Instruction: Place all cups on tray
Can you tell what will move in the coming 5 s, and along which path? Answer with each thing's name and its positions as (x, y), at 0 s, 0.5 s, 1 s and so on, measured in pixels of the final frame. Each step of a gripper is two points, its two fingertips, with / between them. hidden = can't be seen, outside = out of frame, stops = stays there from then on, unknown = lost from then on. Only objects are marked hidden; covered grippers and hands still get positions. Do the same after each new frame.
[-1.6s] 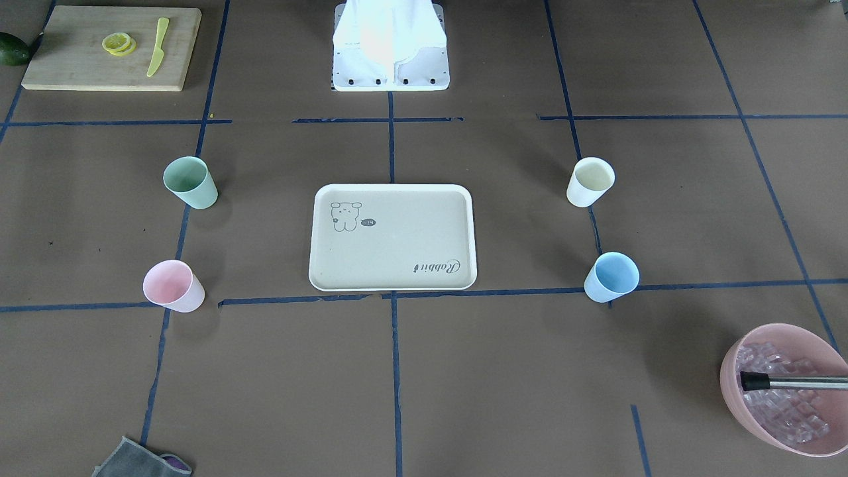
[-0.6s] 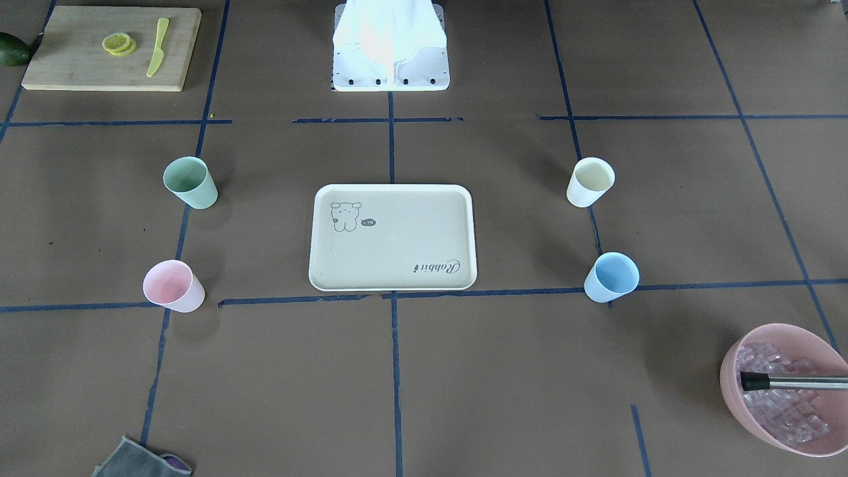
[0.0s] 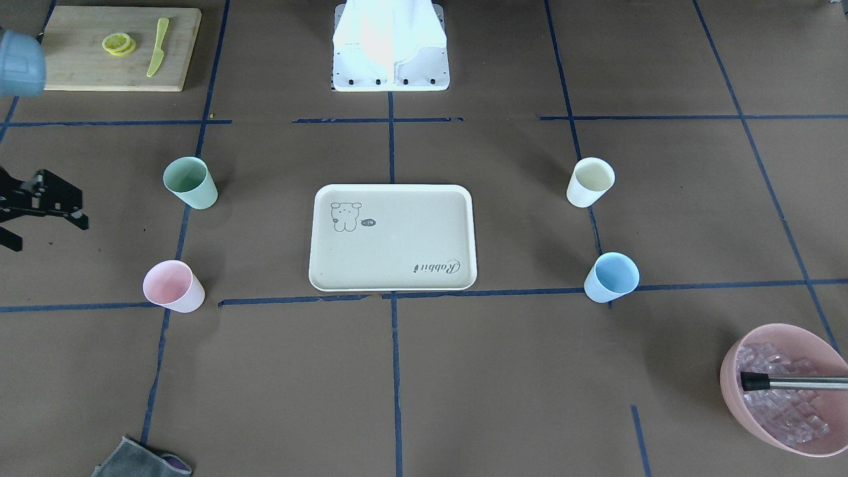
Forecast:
pink cup: (174, 286) (174, 286) (174, 286) (175, 286) (187, 284) (256, 273) (308, 261) (339, 253) stops
robot's left gripper: outside outside outside outside outside outside outside outside outside (787, 208)/(736, 202) (689, 200)/(641, 199)
robot's right gripper: (84, 225)/(23, 245) (172, 272)/(118, 287) (181, 282)/(128, 295) (178, 286)/(128, 298) (172, 291)/(163, 294) (241, 279)/(239, 279) (315, 258)/(313, 258) (331, 253)/(308, 253) (272, 248)/(216, 253) (118, 251)/(56, 270) (40, 239)/outside

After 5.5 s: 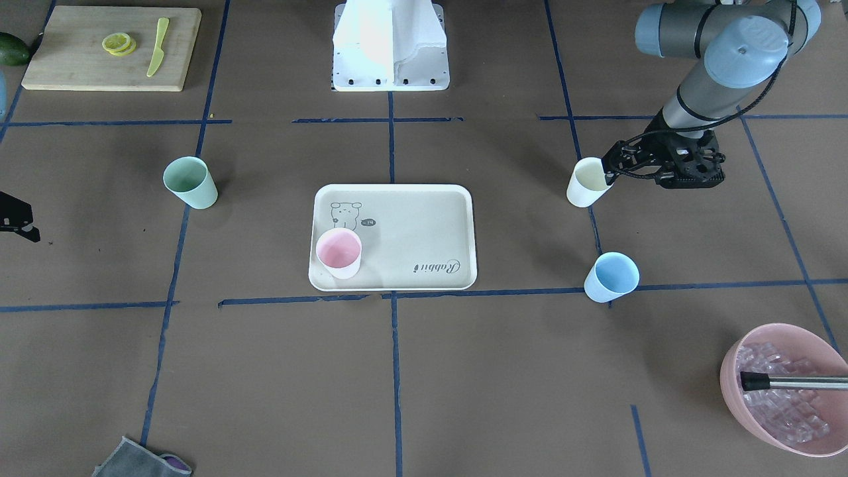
cream cup: (590, 182) (587, 181) (585, 181) (577, 181) (531, 191) (456, 190) (446, 191) stops
robot's left gripper: (654, 183)/(608, 183) (632, 172)/(589, 173) (621, 171)/(583, 173) (598, 178)/(596, 178) (548, 184)/(547, 184) (469, 181)/(468, 182) (458, 181)/(455, 181) (500, 166)/(468, 174) (578, 147)/(530, 151) (586, 145)/(538, 149) (586, 146)/(538, 150)
robot's right gripper: (35, 237)/outside (35, 237)/outside (35, 238)/outside (35, 238)/outside (35, 238)/outside (35, 238)/outside (35, 238)/outside (58, 230)/outside (139, 203)/(82, 212) (176, 190)/(126, 197) (184, 181)/(136, 188)

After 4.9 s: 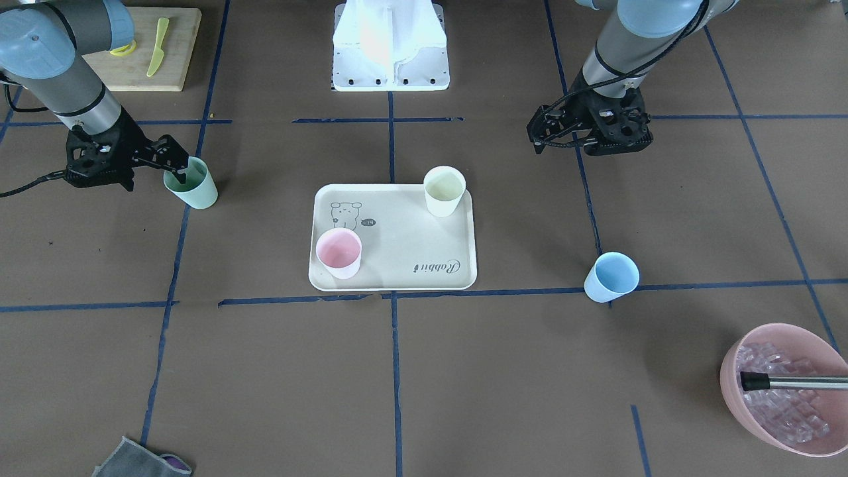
green cup: (191, 182) (207, 180) (222, 178) (264, 183) (305, 189) (342, 193) stops
robot's left gripper: (586, 146)/(538, 150) (586, 146)/(537, 151) (585, 146)/(537, 151) (584, 147)/(536, 151) (584, 147)/(536, 151) (583, 147)/(535, 151) (585, 148)/(537, 152) (614, 168)/(564, 172) (668, 203)/(616, 208) (670, 238)/(621, 245) (671, 258)/(625, 267)
robot's right gripper: (182, 182)/(133, 189) (186, 182)/(160, 187) (205, 183)/(204, 184) (285, 177)/(284, 177) (328, 187)/(326, 187) (330, 194)/(322, 192) (321, 203)/(278, 200) (199, 229)/(143, 234) (65, 223)/(5, 239) (35, 215)/outside (35, 215)/outside

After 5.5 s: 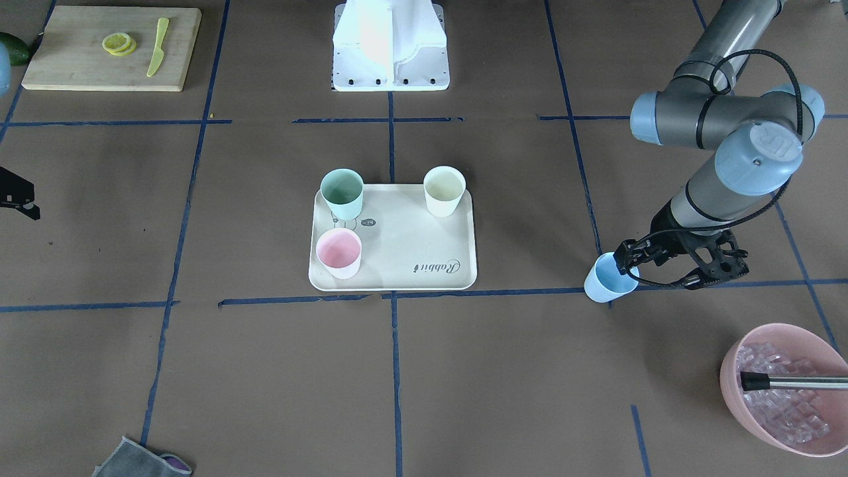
blue cup: (611, 277) (585, 275) (560, 273) (500, 261) (444, 249) stops
robot's left gripper: (657, 263)/(619, 272) (629, 268)/(626, 269) (600, 272)/(599, 272) (502, 246)/(501, 246) (457, 242)/(455, 242) (464, 238)/(446, 244) (539, 203)/(492, 212) (715, 193)/(661, 188) outside/(815, 169) outside/(839, 149) outside/(847, 144)
robot's right gripper: (35, 216)/outside (35, 216)/outside (35, 216)/outside (35, 216)/outside (35, 216)/outside (35, 216)/outside (34, 214)/outside (32, 212)/outside (30, 211)/outside (10, 210)/outside outside

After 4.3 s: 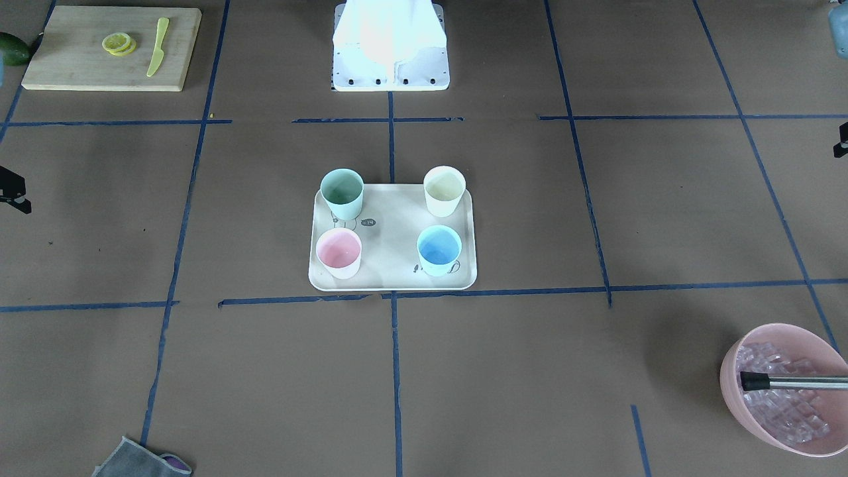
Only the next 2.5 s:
robot's right gripper: (25, 210)/outside outside outside stops

